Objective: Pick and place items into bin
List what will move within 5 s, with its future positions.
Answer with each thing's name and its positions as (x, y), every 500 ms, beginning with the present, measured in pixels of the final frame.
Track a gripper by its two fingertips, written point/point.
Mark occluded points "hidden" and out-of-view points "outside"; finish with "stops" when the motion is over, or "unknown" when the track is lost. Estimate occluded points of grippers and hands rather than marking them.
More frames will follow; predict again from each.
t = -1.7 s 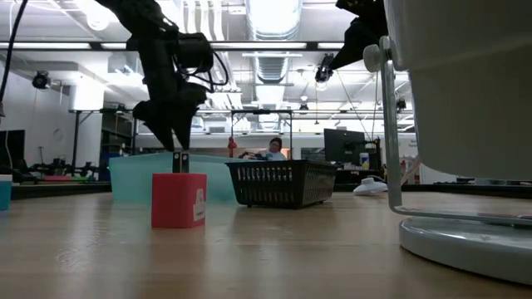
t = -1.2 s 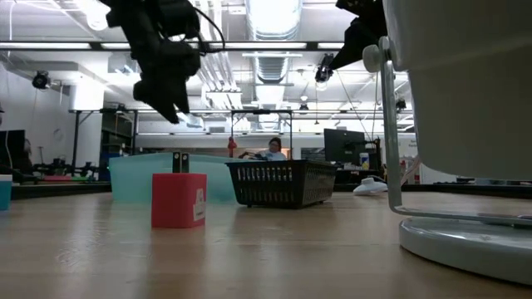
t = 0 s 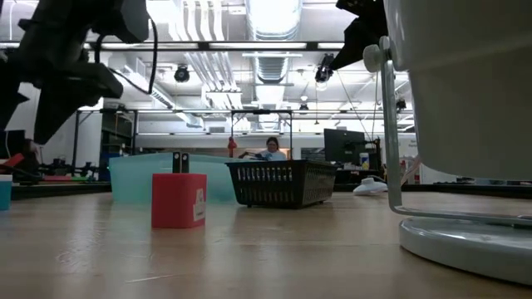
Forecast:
blue and white plug adapter: (1, 192) (1, 192) (1, 192) (3, 193) (17, 173) (128, 64) (199, 15) (245, 18) (274, 17) (286, 13) (291, 16)
robot's left gripper: outside/(37, 139) outside/(14, 172) outside/(3, 197) outside/(3, 200) (3, 182)/(29, 178) (132, 79)/(143, 60) (214, 15)/outside (252, 35)/(253, 18) (279, 25)/(280, 8) (296, 19)/(296, 2) (296, 20)/(295, 3)
robot's right gripper: (330, 82)/(331, 81) (331, 84)/(332, 83) (331, 84)/(332, 83) (331, 84)/(332, 83) (331, 83)/(331, 82) (324, 76)/(325, 74) (295, 19)/(294, 21) (287, 15)/(283, 18) (289, 18)/(284, 22) (290, 23)/(284, 24) (289, 24)/(285, 24)

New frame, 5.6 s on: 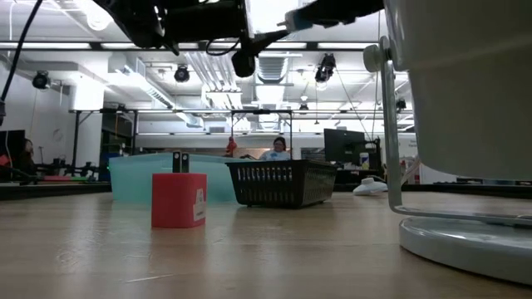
blue and white plug adapter: (298, 20) (372, 29) hidden hidden hidden hidden hidden hidden hidden hidden hidden
robot's left gripper: (291, 29)/outside (284, 42)/(284, 4) (283, 44)/(283, 6) (283, 47)/(284, 10) (282, 53)/(284, 16) (285, 48)/(283, 8) outside (159, 117)/(208, 71) (149, 135)/(214, 98) (157, 182)/(232, 146) (139, 198)/(217, 165)
robot's right gripper: (295, 31)/(292, 32) (394, 56)/(384, 65) outside outside outside outside outside outside stops

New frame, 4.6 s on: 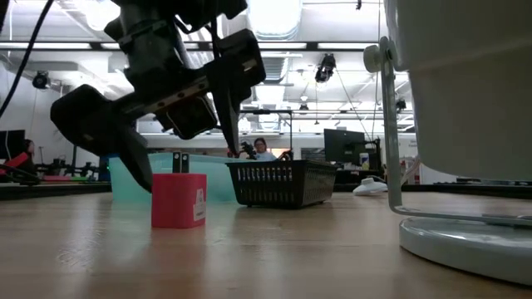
red plug adapter: (179, 197) (179, 197) (174, 196) (192, 164) (262, 53) (306, 11) (323, 6) (332, 2) stops
robot's left gripper: (154, 186)/(230, 150) (136, 202)/(213, 171) (146, 208)/(199, 186) (168, 194)/(199, 178) (256, 66)/(268, 45) (301, 20)/outside (329, 14)/outside (330, 11)/outside (330, 9)/outside stops
robot's right gripper: outside outside outside outside outside/(522, 111) (382, 36)/(375, 41) (345, 14)/(339, 23) (345, 10)/(336, 15) (336, 18)/(329, 21) (331, 13)/(325, 16) (330, 14)/(326, 16)

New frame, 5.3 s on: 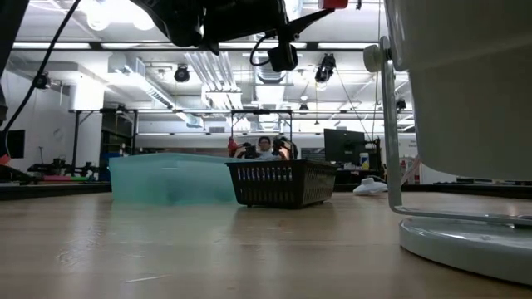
robot's left gripper: (331, 6)/outside (323, 21)/outside (318, 30)/outside (316, 29)/outside (313, 33)/(308, 2) (311, 35)/(306, 4) (311, 36)/(306, 5) (304, 19)/outside outside outside outside
robot's right gripper: (330, 15)/(326, 16) (373, 31)/(365, 35) (510, 27)/(489, 48) outside outside outside outside (490, 39)/(470, 59) (407, 4)/(398, 18) (381, 18)/(373, 30) (362, 9)/(357, 20)

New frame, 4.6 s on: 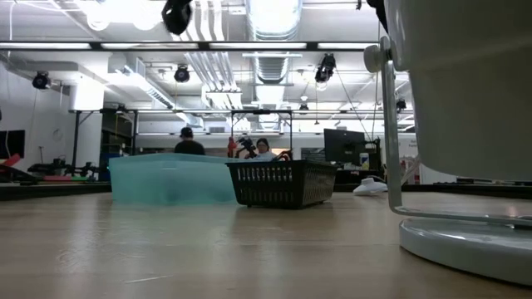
robot's left gripper: outside outside (135, 20)/(135, 20) (129, 32)/(129, 32) (129, 30)/(129, 30) (129, 30)/(129, 30) (131, 36)/(131, 36) (131, 35)/(131, 35) (131, 35)/(131, 35) (132, 37)/(132, 37) (133, 68)/(133, 68)
robot's right gripper: (374, 10)/(366, 22) (361, 11)/(356, 21) (360, 15)/(355, 24) outside/(352, 2) (383, 8)/(382, 8) (411, 26)/(411, 26) (442, 41)/(442, 41) (406, 57)/(406, 57) (414, 69)/(414, 69) (422, 73)/(422, 73) (425, 79)/(425, 79)

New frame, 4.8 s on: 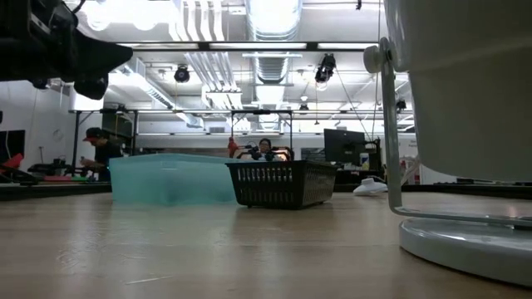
robot's left gripper: (133, 60)/(133, 60) (132, 73)/(132, 73) (130, 76)/(130, 76) (130, 75)/(130, 75) (131, 81)/(131, 81) stops

